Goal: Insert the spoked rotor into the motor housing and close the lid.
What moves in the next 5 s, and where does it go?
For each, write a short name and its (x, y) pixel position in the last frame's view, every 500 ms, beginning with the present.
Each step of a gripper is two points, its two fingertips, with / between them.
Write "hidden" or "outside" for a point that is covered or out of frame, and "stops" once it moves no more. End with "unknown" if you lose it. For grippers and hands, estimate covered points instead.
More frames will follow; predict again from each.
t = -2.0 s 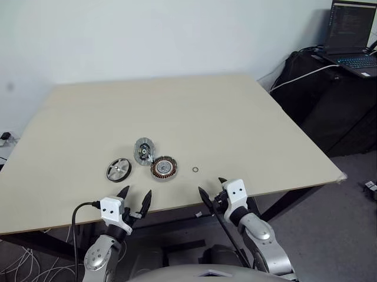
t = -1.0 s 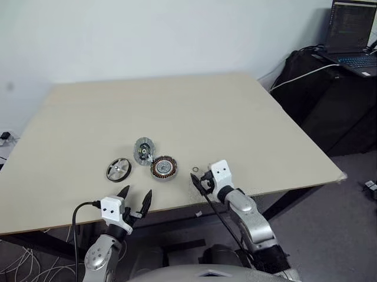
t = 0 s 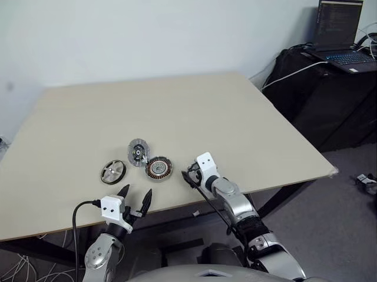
right gripper: (181, 171)/(197, 164) (181, 170)/(193, 165) (183, 168)/(188, 166) (164, 168)/(167, 166) (156, 168)/(159, 167) (156, 168)/(159, 166) (157, 168)/(160, 166) (156, 168)/(159, 166) (154, 166)/(158, 164) (155, 167)/(158, 166) (151, 166)/(155, 163)

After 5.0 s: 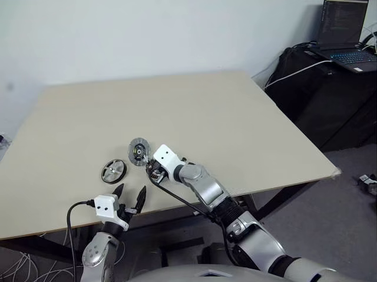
left gripper: (124, 183)/(145, 186) (124, 183)/(145, 185) (124, 183)/(145, 185) (124, 183)/(145, 185) (123, 182)/(145, 184) (97, 189)/(118, 184) (124, 168)/(138, 162) (133, 164)/(138, 155) (120, 171)/(123, 164) (111, 176)/(111, 170) (115, 168)/(117, 157)
right gripper: (151, 166)/(155, 163) (154, 167)/(158, 165) (157, 168)/(161, 166) (155, 168)/(159, 165) (156, 168)/(160, 165) (161, 162)/(164, 159) (170, 167)/(173, 164) stops

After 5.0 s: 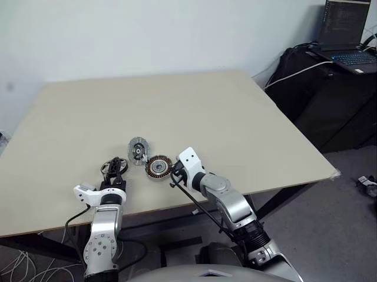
spoked rotor: (114, 168) (114, 168) (115, 168) (114, 166) (110, 157) (120, 143) (158, 138) (159, 154) (161, 160) (160, 161) (159, 162)
left gripper: (115, 168)/(117, 157) (114, 170)/(116, 162) (111, 171)/(112, 162) (112, 169)/(113, 161) (107, 164)/(107, 157) (114, 153)/(114, 147) (148, 149)/(150, 142) (151, 164)/(152, 157) (152, 168)/(154, 161) (150, 170)/(152, 163) (149, 170)/(151, 163)
right gripper: (171, 168)/(174, 165) (171, 168)/(175, 165) (170, 169)/(174, 166) (172, 169)/(176, 166) (174, 169)/(177, 166) (174, 169)/(178, 166) (174, 170)/(178, 167) (175, 171)/(178, 168) (175, 177)/(179, 175) stops

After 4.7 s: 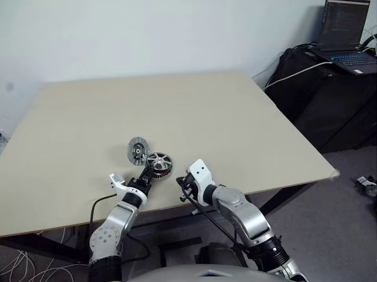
left gripper: (149, 171)/(151, 164) (149, 170)/(151, 162) (149, 168)/(151, 161) (150, 168)/(152, 161) (151, 168)/(154, 159) (146, 166)/(149, 156) (141, 167)/(143, 161) (144, 175)/(145, 171) (150, 183)/(151, 180) (153, 187)/(153, 185) (155, 187)/(155, 184)
right gripper: (176, 180)/(180, 177) (176, 179)/(179, 177) (176, 179)/(179, 177) (176, 178)/(179, 176) (176, 178)/(180, 176) (176, 177)/(179, 175) (174, 173)/(177, 171) (168, 167)/(171, 164) (158, 164)/(162, 162) (156, 165)/(159, 163) (162, 171)/(165, 168)

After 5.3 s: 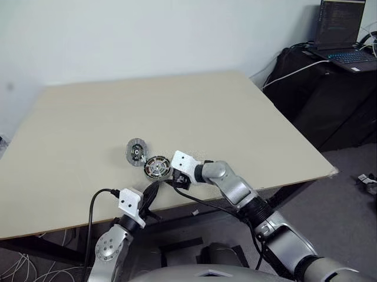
spoked rotor: (157, 167) (158, 167) (158, 167) (157, 167) (158, 167) (160, 167) (165, 167) (177, 169) (180, 172) (178, 177) (176, 179)
motor housing with copper coils: (157, 169) (158, 169) (158, 169) (157, 169) (158, 169) (160, 168) (165, 168) (177, 171) (179, 175) (177, 179) (176, 181)
round motor lid with circuit board: (137, 152) (137, 152) (138, 152) (138, 152) (138, 151) (142, 149) (152, 147) (172, 144) (183, 147) (184, 151) (186, 154)
left gripper: (158, 184)/(158, 181) (160, 193)/(161, 190) (163, 196)/(163, 193) (162, 197)/(162, 193) (162, 197)/(162, 194) (162, 197)/(163, 194) (162, 197)/(162, 194) (161, 197)/(161, 194) (158, 196)/(158, 193) stops
right gripper: (164, 182)/(167, 178) (165, 180)/(166, 174) (164, 179)/(164, 169) (162, 179)/(161, 163) (161, 180)/(158, 159) (162, 180)/(159, 158) (165, 180)/(165, 158) (171, 181)/(181, 160) (170, 182)/(188, 166) (168, 184)/(187, 170) (157, 180)/(187, 153)

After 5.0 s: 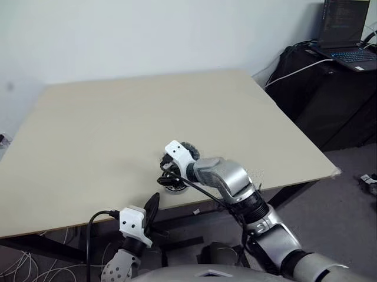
round motor lid with circuit board: (186, 154) (187, 154) (187, 154) (188, 154) (190, 153) (201, 159) (202, 164) (196, 162) (195, 166) (194, 171) (196, 172)
left gripper: (158, 196)/(158, 192) (137, 194)/(137, 190) (133, 192)/(133, 188) (134, 193)/(134, 189) (134, 194)/(134, 190) (135, 193)/(135, 189) (135, 193)/(135, 189) (134, 194)/(134, 190) (132, 194)/(132, 190) (129, 194)/(129, 190) (123, 193)/(123, 189)
right gripper: (157, 180)/(187, 153) (173, 188)/(181, 161) (176, 191)/(178, 165) (175, 190)/(176, 167) (173, 187)/(177, 165) (172, 185)/(186, 167) (168, 185)/(187, 169) (165, 177)/(183, 161) (166, 164)/(183, 148) (168, 152)/(183, 135) (206, 154)/(229, 139)

